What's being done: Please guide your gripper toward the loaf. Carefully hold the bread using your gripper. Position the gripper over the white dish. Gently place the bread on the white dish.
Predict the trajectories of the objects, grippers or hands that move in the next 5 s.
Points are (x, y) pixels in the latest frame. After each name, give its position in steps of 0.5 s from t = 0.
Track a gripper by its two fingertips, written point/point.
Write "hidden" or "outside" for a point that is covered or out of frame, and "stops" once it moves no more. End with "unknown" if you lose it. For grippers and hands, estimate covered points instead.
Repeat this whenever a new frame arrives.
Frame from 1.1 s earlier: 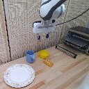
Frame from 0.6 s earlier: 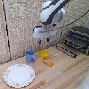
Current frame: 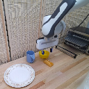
golden bread loaf: (48, 63) (48, 63) (48, 63) (48, 63) (48, 63) (47, 61) (44, 53) (36, 54) (26, 57) (22, 64) (19, 73)
gripper: (52, 51)/(44, 53) (52, 56)/(45, 58) (52, 61)/(45, 63) (52, 62)/(46, 64) (52, 63)/(46, 65) (50, 62)/(46, 64) (48, 53)/(43, 54) (40, 49)/(35, 50) (29, 55)/(23, 56) (21, 67)/(15, 70) (21, 76)/(14, 78)

